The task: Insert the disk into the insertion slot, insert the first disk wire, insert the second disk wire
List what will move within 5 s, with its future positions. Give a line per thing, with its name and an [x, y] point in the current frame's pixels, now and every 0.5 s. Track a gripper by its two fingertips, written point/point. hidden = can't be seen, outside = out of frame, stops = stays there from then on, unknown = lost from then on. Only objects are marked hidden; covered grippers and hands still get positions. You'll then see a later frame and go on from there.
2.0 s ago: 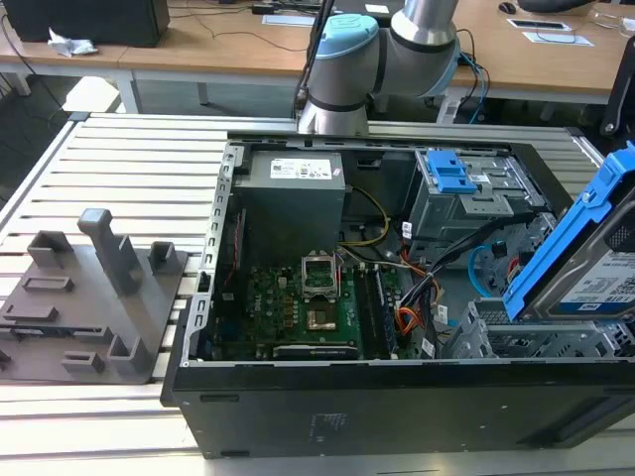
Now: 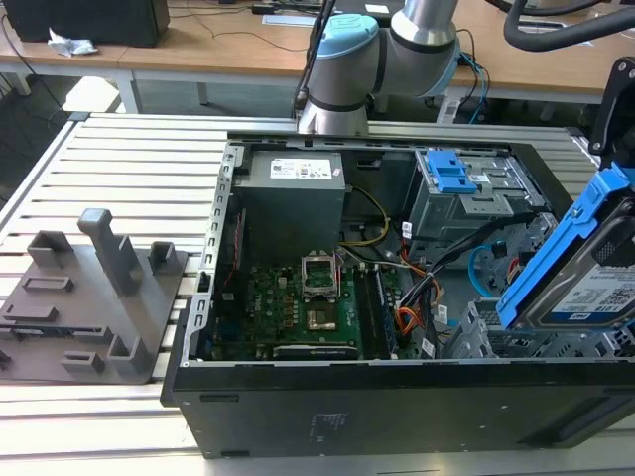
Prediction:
hard disk in blue caddy: [615, 259] [613, 261] [611, 263] [610, 264] [608, 267] [604, 266] [600, 260] [594, 249] [592, 246] stops
gripper: [580, 218]/[601, 247] [579, 220]/[599, 249] [577, 222]/[597, 251] [574, 226]/[594, 254] [573, 228]/[592, 256] [571, 230]/[590, 259] [566, 222]/[584, 250] [558, 211]/[575, 237] [561, 203]/[578, 228] [560, 205]/[577, 230] [557, 210]/[573, 235]

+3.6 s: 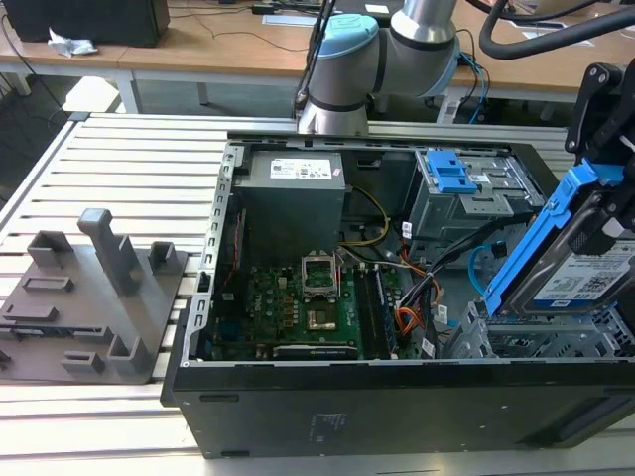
hard disk in blue caddy: [592, 247] [592, 246] [591, 245] [589, 245] [583, 252] [576, 258] [570, 265] [566, 270] [563, 273] [560, 276] [534, 312]
gripper: [558, 210]/[576, 236] [561, 202]/[579, 227] [559, 207]/[576, 231] [556, 211]/[573, 236] [552, 215]/[569, 240] [544, 223]/[559, 247] [536, 234]/[551, 258] [531, 242]/[545, 266] [527, 247]/[541, 271] stops

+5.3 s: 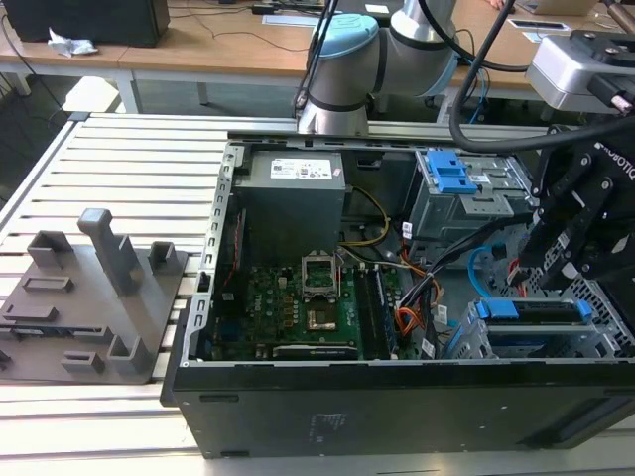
gripper: [525, 244]/[542, 275] [527, 248]/[540, 272] [532, 260]/[533, 261] [533, 260]/[533, 260] [533, 260]/[533, 260] [544, 260]/[544, 260] [541, 264]/[541, 265] [538, 269]/[538, 269] [534, 274]/[535, 275] stops

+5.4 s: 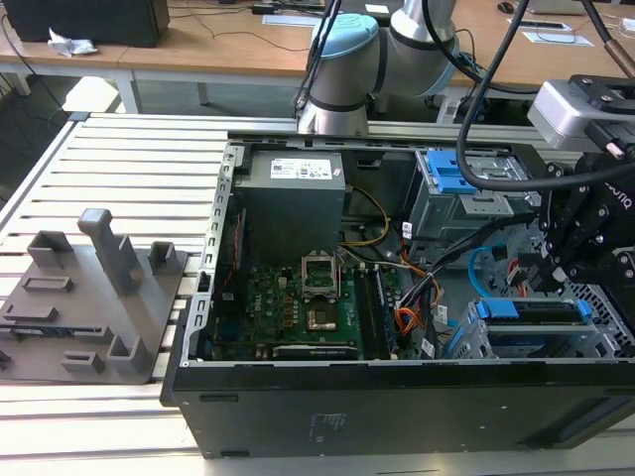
gripper: [534, 277]/[534, 277] [534, 276]/[534, 277] [531, 265]/[544, 289] [548, 265]/[562, 288] [565, 264]/[579, 288] [573, 256]/[588, 280] [575, 254]/[590, 277] [572, 249]/[586, 272] [564, 237]/[578, 259] [561, 233]/[575, 254] [557, 230]/[571, 251]

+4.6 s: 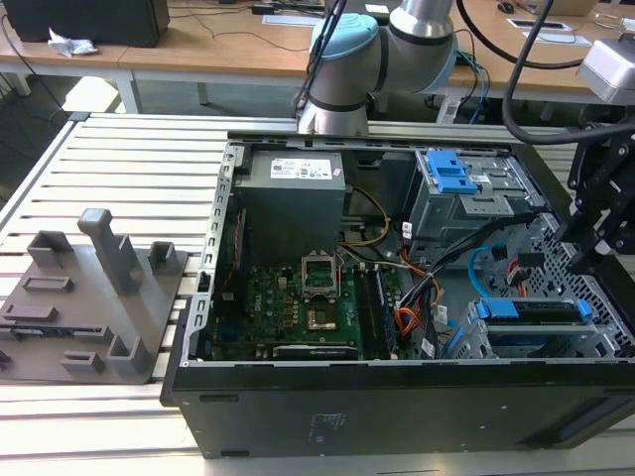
gripper: [560, 232]/[574, 253] [556, 232]/[569, 252] [553, 236]/[566, 257] [548, 238]/[561, 258] [529, 235]/[541, 254] [521, 236]/[532, 254] [518, 242]/[529, 260] [517, 243]/[528, 262] [519, 247]/[527, 260] [522, 251]/[525, 257] [522, 252]/[525, 257]

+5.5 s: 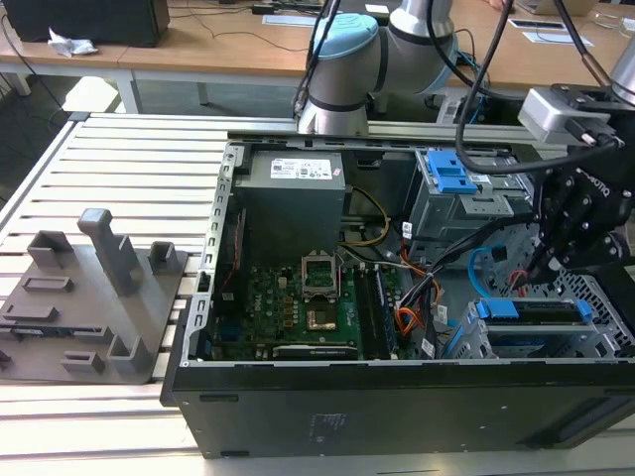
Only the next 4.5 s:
black power connector with red and orange wires: [533, 276] [534, 278] [536, 280] [537, 282] [538, 284] [539, 286] [540, 289] [541, 291] [539, 294] [537, 297]
gripper: [529, 264]/[532, 269] [535, 275]/[538, 281] [535, 276]/[539, 282] [534, 275]/[538, 280] [534, 273]/[537, 279] [537, 280]/[541, 286] [538, 283]/[541, 288] [536, 285]/[540, 291] [534, 289]/[537, 295] [532, 291]/[535, 297]

